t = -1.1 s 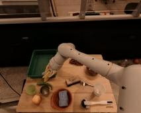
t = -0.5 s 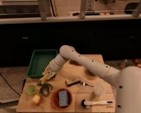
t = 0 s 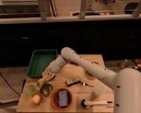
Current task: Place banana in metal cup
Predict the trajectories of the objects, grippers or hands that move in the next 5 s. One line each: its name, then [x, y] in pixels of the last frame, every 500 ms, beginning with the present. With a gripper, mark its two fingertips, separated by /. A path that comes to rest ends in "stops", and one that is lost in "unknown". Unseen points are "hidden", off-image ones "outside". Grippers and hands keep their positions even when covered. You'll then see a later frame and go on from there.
small yellow banana: [43, 79] [43, 80] [44, 82] [45, 85] [46, 86] [47, 87] [46, 89] [46, 90] stops
robot's right gripper: [45, 79]/[45, 78] [45, 78]/[44, 77] [45, 81]/[44, 80] [46, 83]/[45, 82] [49, 86]/[45, 82] [53, 88]/[42, 78] [54, 88]/[41, 77] stops

